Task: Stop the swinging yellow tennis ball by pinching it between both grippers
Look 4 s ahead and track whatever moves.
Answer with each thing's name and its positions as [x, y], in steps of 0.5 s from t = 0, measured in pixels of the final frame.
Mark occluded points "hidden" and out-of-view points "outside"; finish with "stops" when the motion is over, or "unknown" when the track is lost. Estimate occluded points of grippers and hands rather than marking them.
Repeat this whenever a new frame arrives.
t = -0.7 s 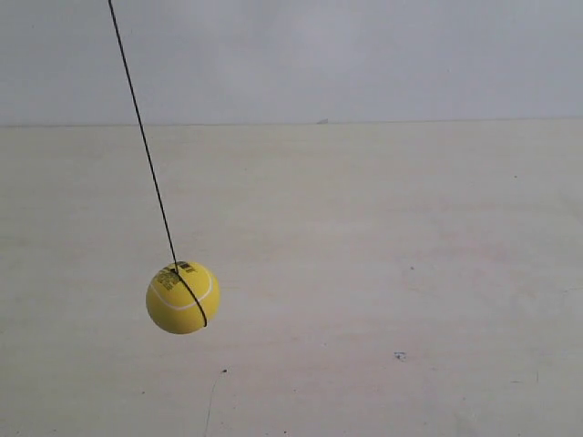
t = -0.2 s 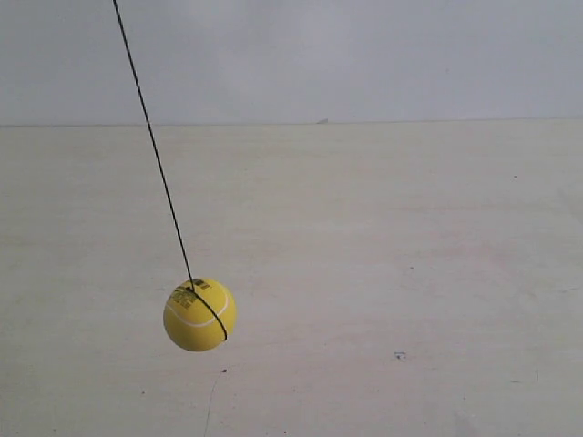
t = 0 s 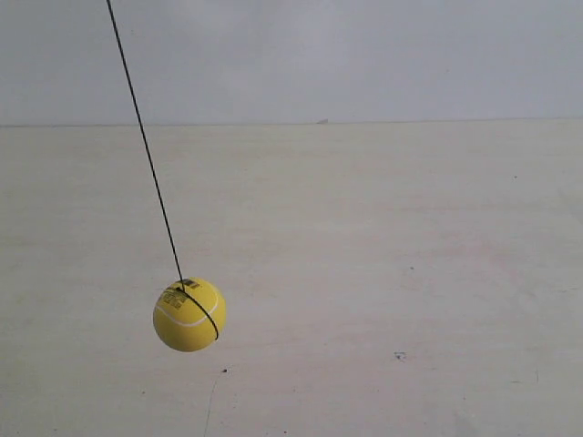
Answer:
yellow tennis ball: [189, 314] [197, 319] [194, 319] [191, 318] [192, 322] [191, 327] [195, 327] [192, 323] [195, 321]

